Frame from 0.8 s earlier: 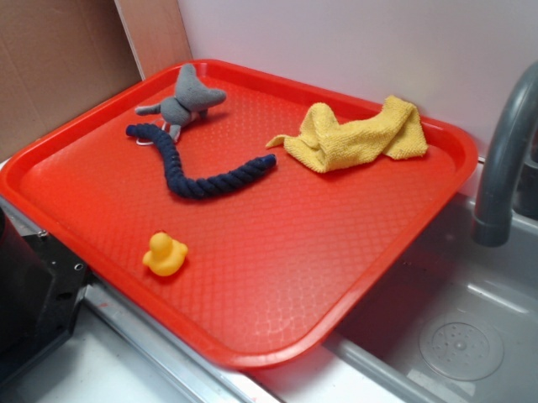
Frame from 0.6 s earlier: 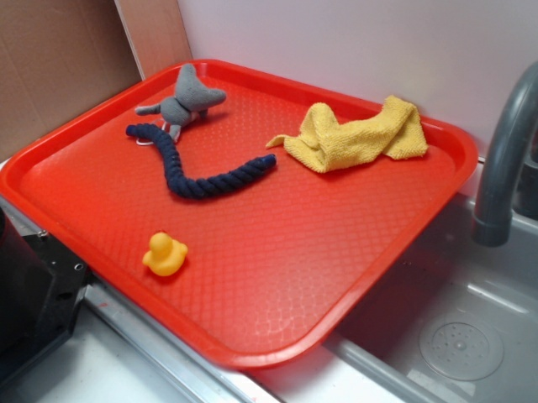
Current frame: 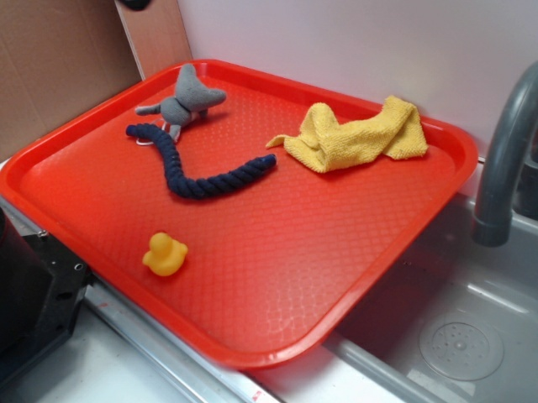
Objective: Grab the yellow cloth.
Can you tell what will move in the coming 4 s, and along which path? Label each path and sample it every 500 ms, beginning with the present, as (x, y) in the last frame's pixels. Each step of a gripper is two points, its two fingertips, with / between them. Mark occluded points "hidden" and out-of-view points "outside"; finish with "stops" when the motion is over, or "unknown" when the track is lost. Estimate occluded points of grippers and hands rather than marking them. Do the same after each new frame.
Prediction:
yellow cloth: (356, 139) (356, 139) (356, 139) (356, 139) (358, 139) (355, 137) (338, 117) (261, 75) (155, 36)
robot's right gripper: outside/(142, 2) outside/(234, 21) (225, 14)/(261, 45) (297, 99)/(331, 132) (335, 128)/(366, 159) (329, 140)/(349, 158) (318, 140)/(328, 150) (206, 23)/(217, 33) (102, 34)/(116, 42)

